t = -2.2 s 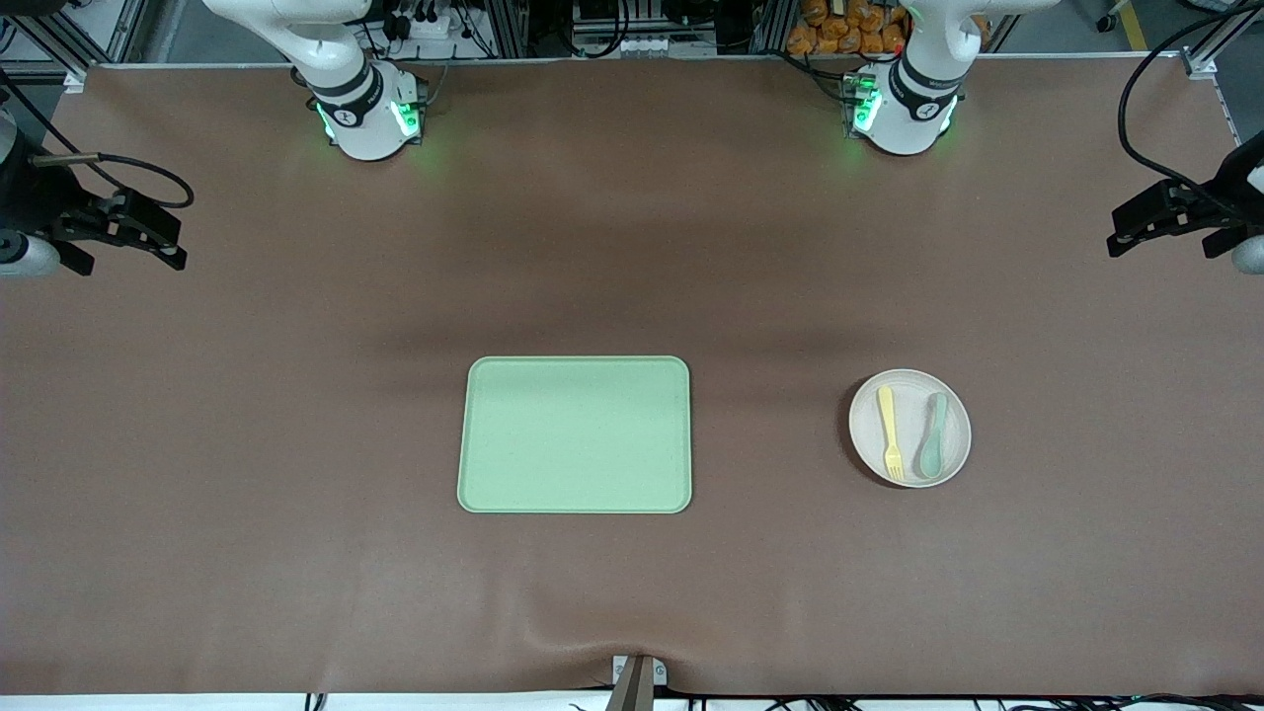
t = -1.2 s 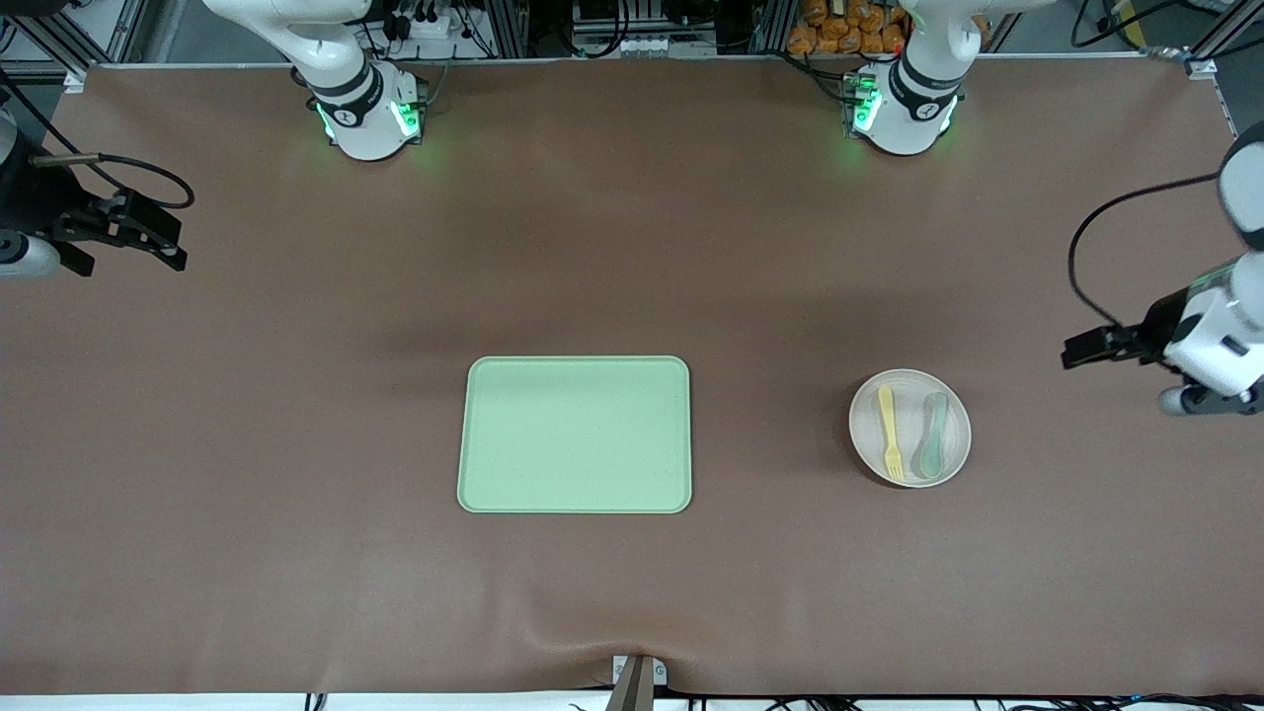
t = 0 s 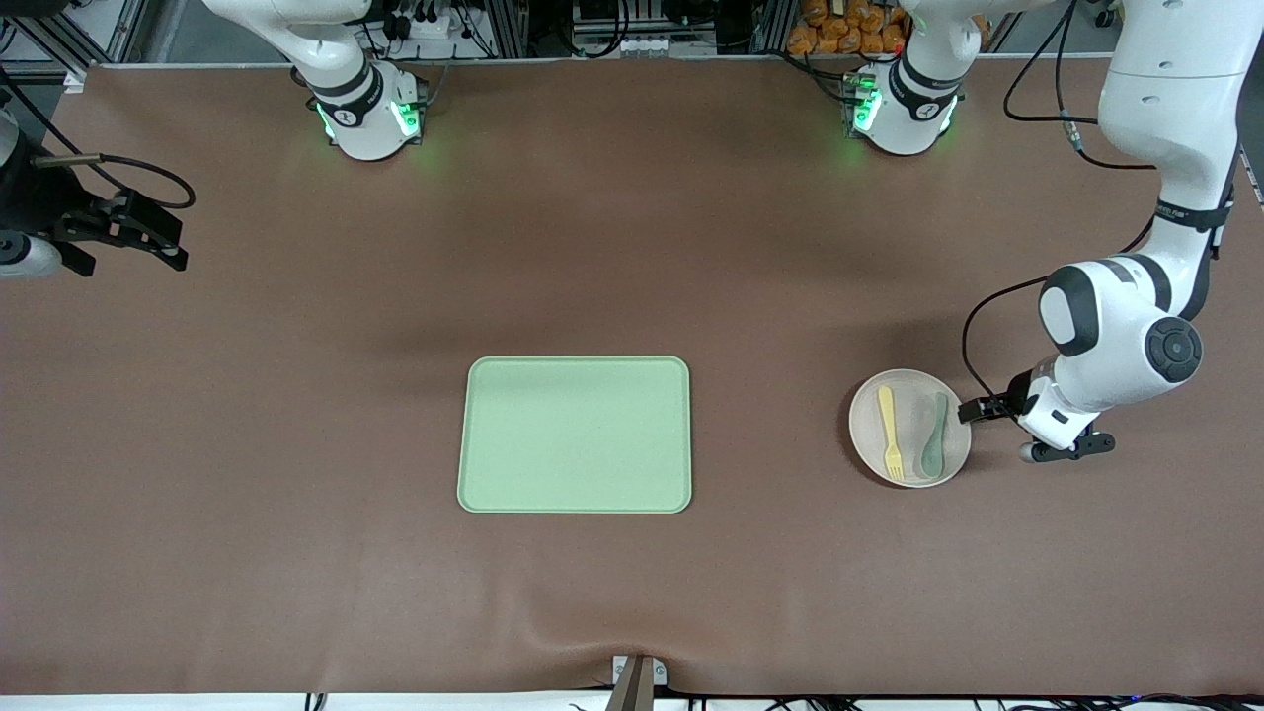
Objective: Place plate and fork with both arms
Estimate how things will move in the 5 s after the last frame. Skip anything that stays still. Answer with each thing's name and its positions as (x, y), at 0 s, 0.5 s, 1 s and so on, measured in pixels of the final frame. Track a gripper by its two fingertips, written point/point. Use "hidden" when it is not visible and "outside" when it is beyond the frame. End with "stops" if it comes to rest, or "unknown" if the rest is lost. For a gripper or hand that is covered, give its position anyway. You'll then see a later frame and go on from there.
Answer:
round beige plate: (910, 429) (910, 429) (910, 433) (853, 436) (749, 432) (638, 428) (610, 431) stops
yellow fork: (891, 433) (891, 433) (892, 437) (835, 440) (733, 438) (623, 435) (597, 437) stops
pale green spoon: (934, 436) (934, 436) (936, 439) (878, 444) (775, 440) (665, 436) (637, 438) stops
robot's left gripper: (963, 418)/(1002, 412) (954, 419)/(980, 413) (957, 418)/(959, 418) (907, 422)/(909, 421) (816, 428)/(818, 427) (678, 411)/(680, 411) (663, 418)/(665, 418) (662, 417)/(666, 417) (684, 434)/(727, 431) (880, 417)/(943, 398) (1079, 308)/(1154, 290)
robot's right gripper: (96, 268)/(182, 263) (97, 268)/(183, 263) (97, 269)/(183, 263) (97, 269)/(183, 263) (98, 269)/(183, 263) (97, 269)/(183, 263) (98, 269)/(183, 263) (98, 269)/(183, 263) (100, 269)/(184, 264) (144, 286)/(225, 276) (276, 346)/(349, 337)

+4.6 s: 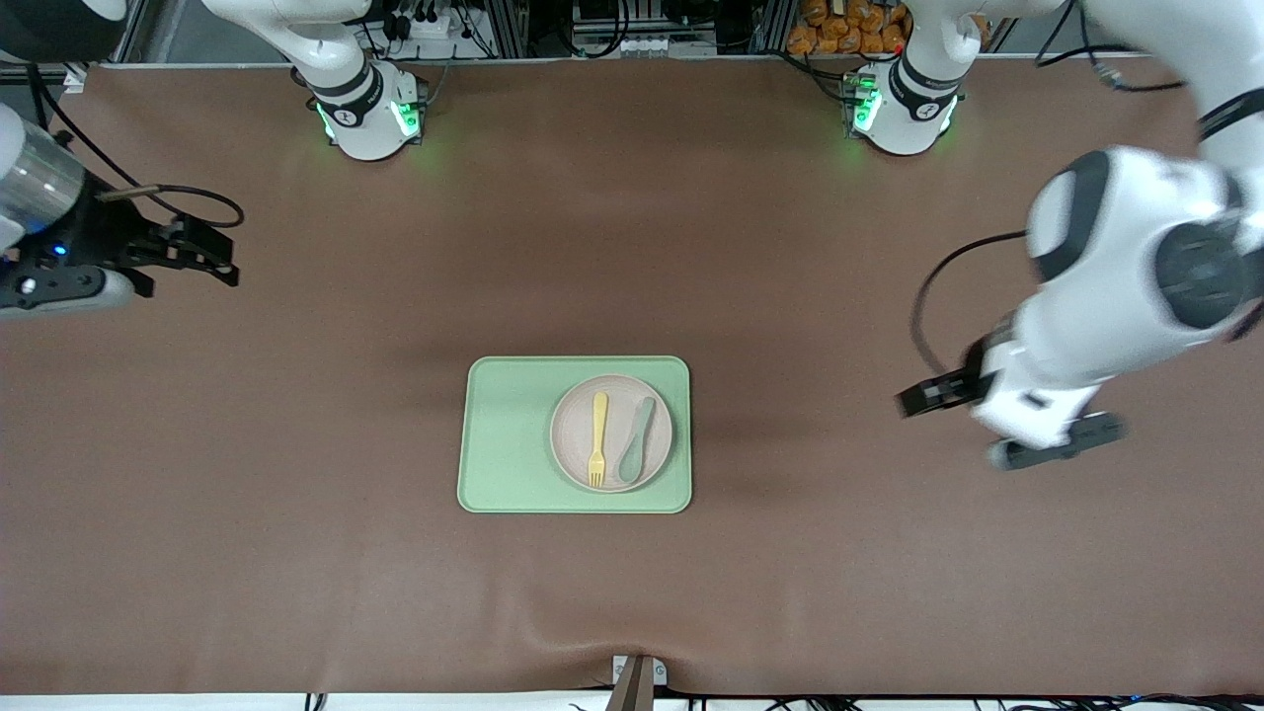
yellow fork: (598, 438) (598, 438) (598, 438) (598, 438) (598, 438) (598, 438) (598, 438) (598, 438) (601, 438) (559, 448) (512, 455)
robot's left gripper: (907, 409)/(972, 390) (1082, 301)/(1157, 283) (1064, 285)/(1140, 270) (1061, 281)/(1139, 269) (1054, 281)/(1131, 269) (1053, 281)/(1129, 269) (1049, 282)/(1125, 270) (1037, 281)/(1114, 271) stops
robot's right gripper: (156, 289)/(235, 279) (293, 352)/(365, 344) (437, 401)/(503, 406) (523, 440)/(581, 445) (565, 442)/(608, 442) (572, 437)/(613, 436) (575, 435)/(612, 433) (583, 433)/(613, 431) (596, 430)/(606, 430) (562, 443)/(573, 443) (503, 456)/(513, 456)

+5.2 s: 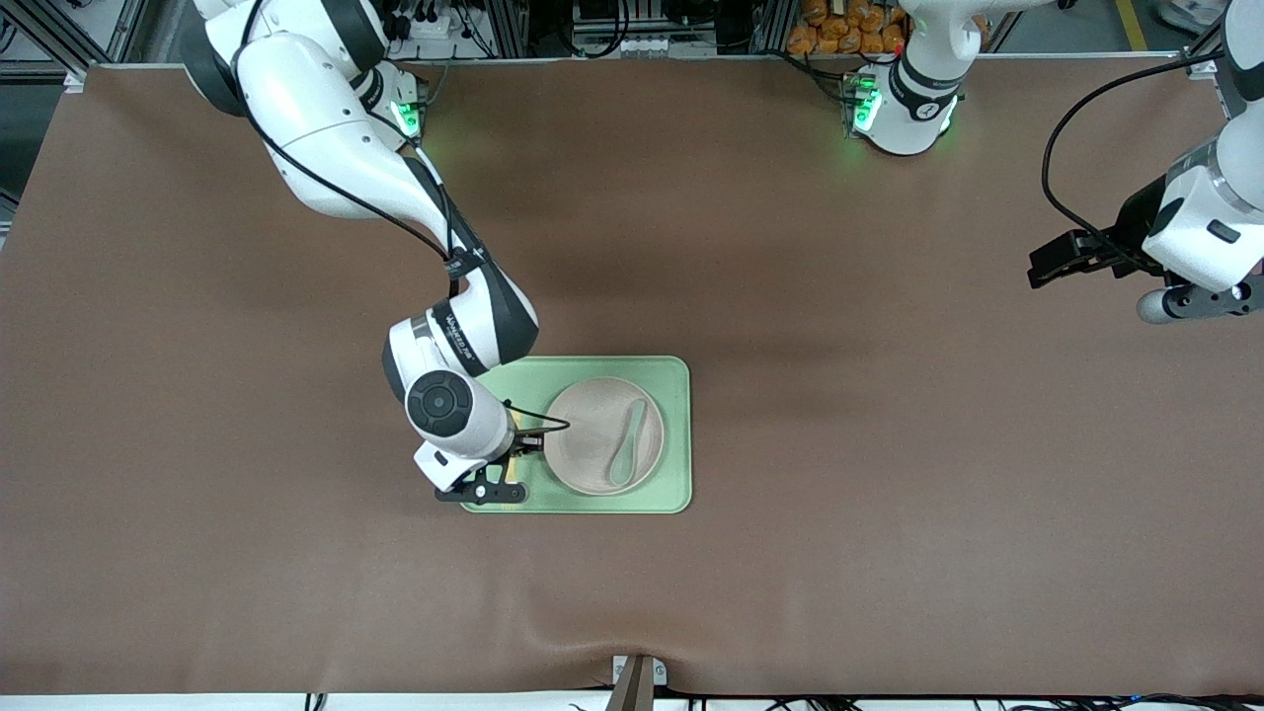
robot's left gripper: (1034, 281)/(1110, 271) (1034, 281)/(1110, 271) (1042, 281)/(1118, 270) (1058, 276)/(1135, 267) (1075, 263)/(1156, 257) (1074, 244)/(1157, 241) (1067, 247)/(1149, 244) (1058, 249)/(1139, 247) (1055, 250)/(1136, 248) stops
robot's right gripper: (506, 450)/(516, 450) (504, 431)/(516, 431) (472, 437)/(521, 438) (384, 433)/(442, 441) (318, 395)/(382, 406) (233, 338)/(306, 347) (168, 269)/(246, 277) (126, 274)/(205, 282) (106, 262)/(192, 265) (93, 258)/(180, 260) (92, 258)/(179, 260)

